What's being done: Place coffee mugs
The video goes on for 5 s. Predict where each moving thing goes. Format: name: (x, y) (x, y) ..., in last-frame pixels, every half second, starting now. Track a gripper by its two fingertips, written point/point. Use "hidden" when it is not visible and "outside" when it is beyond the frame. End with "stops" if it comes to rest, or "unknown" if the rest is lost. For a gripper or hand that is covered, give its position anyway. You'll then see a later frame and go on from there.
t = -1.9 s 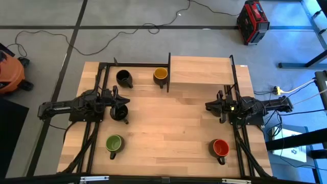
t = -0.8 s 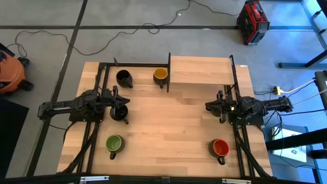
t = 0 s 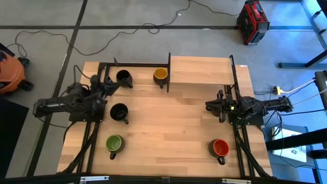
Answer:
black mug with dark interior: (119, 112) (119, 112) (119, 112) (119, 112) (119, 112) (120, 112) (138, 107) (155, 106) (163, 108) (168, 109) (169, 109)
robot's left gripper: (123, 83)/(123, 84) (138, 88)/(138, 88) (136, 97)/(136, 98) (128, 108)/(131, 111) (125, 113)/(129, 115) (127, 115)/(130, 117) (145, 112)/(146, 112) (170, 112)/(170, 112) (171, 115)/(171, 116) (173, 114)/(174, 116) (174, 113)/(175, 117)
robot's right gripper: (206, 104)/(206, 104) (208, 101)/(208, 101) (212, 95)/(212, 95) (209, 97)/(209, 97) stops

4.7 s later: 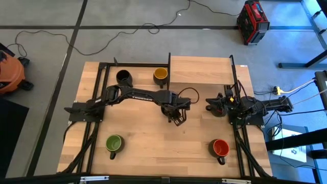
black mug with dark interior: (169, 109) (170, 109) (170, 109) (170, 109) (170, 109) (170, 109) (170, 109) (169, 110) (171, 106) (176, 92) (181, 79)
robot's left gripper: (173, 114)/(175, 117) (172, 113)/(172, 117) (155, 114)/(155, 118) (146, 113)/(146, 117) (146, 113)/(145, 117) (145, 113)/(145, 117) (145, 113)/(145, 117) (146, 112)/(145, 117) (146, 112)/(145, 117) (144, 115)/(143, 119) (141, 109)/(141, 113)
robot's right gripper: (206, 101)/(206, 101) (207, 99)/(207, 99) (195, 104)/(194, 100) (178, 125)/(178, 120) (173, 129)/(175, 124) (171, 126)/(173, 121) (167, 125)/(168, 121) (165, 125)/(166, 121) (165, 125)/(165, 125) (166, 120)/(166, 120) (175, 91)/(175, 91)

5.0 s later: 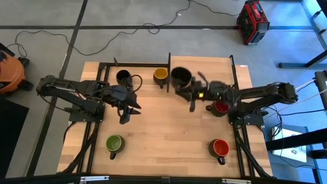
black mug with dark interior: (181, 79) (184, 62) (181, 56) (179, 56) stops
robot's left gripper: (141, 109)/(141, 113) (142, 101)/(142, 105) (142, 95)/(143, 100) (142, 95)/(143, 99) (142, 95)/(143, 99) (142, 95)/(143, 99) (142, 95)/(143, 99) (142, 95)/(143, 100) (142, 96)/(143, 100) (142, 97)/(143, 101) (142, 98)/(143, 103)
robot's right gripper: (175, 91)/(175, 91) (179, 74)/(179, 74) (178, 68)/(178, 68) (176, 67)/(176, 67) (176, 68)/(176, 67) (176, 69)/(176, 69) (176, 69)/(176, 68) (176, 71)/(176, 68) (178, 71)/(179, 67) (185, 72)/(186, 69) (182, 98)/(182, 94)

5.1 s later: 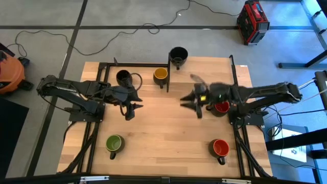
mug with green interior: (115, 145) (115, 145) (115, 145) (116, 145) (123, 140) (143, 122) (153, 115) (159, 110) stops
robot's left gripper: (142, 102)/(143, 107) (125, 124)/(124, 129) (116, 134)/(115, 138) (117, 133)/(116, 138) (121, 131)/(121, 132) (144, 107)/(144, 107) (156, 102)/(156, 103) (160, 102)/(160, 102) (160, 102)/(159, 105) (158, 97)/(157, 101) (142, 100)/(142, 104)
robot's right gripper: (180, 105)/(180, 101) (177, 126)/(178, 122) (178, 127)/(179, 123) (179, 128)/(179, 123) (179, 127)/(180, 122) (180, 120)/(181, 115) (182, 117)/(185, 110) (183, 123)/(185, 116) (182, 124)/(184, 117) (174, 128)/(175, 121) (166, 126)/(167, 119)

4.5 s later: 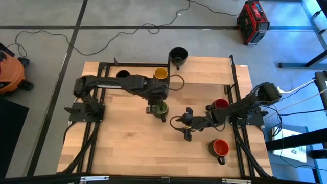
mug with green interior: (160, 110) (160, 110) (160, 110) (163, 107) (168, 103) (174, 98) (182, 87) (193, 73) (202, 61) (200, 60) (198, 60)
robot's left gripper: (158, 97)/(157, 101) (142, 100)/(142, 104) (138, 102)/(139, 106) (139, 100)/(139, 104) (139, 100)/(139, 104) (140, 102)/(140, 106) (144, 98)/(145, 102) (148, 91)/(149, 95) (148, 88)/(149, 91) stops
robot's right gripper: (174, 128)/(175, 121) (166, 126)/(167, 119) (162, 127)/(162, 120) (159, 125)/(159, 122) (159, 124)/(159, 123) (166, 117)/(166, 116) (183, 98)/(183, 98) (193, 84)/(193, 83) (197, 72)/(197, 72) (197, 68)/(197, 68) (194, 68)/(194, 68)

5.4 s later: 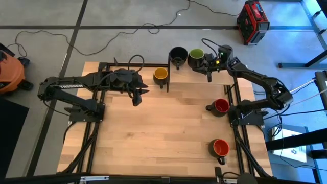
robot's left gripper: (148, 87)/(149, 91) (148, 87)/(149, 91) (148, 87)/(149, 91) (148, 87)/(149, 91) (148, 87)/(149, 90) (148, 87)/(149, 90) (148, 87)/(149, 90) (148, 86)/(149, 90) (145, 96)/(146, 99) (142, 104)/(142, 107) (142, 102)/(142, 106)
robot's right gripper: (193, 69)/(193, 69) (193, 68)/(193, 68) (193, 69)/(193, 67) (194, 69)/(195, 66) (199, 69)/(201, 65) (200, 71)/(201, 67) (201, 71)/(202, 67) (203, 83)/(203, 79) (200, 103)/(201, 99) (214, 112)/(218, 110) (216, 111)/(220, 109)

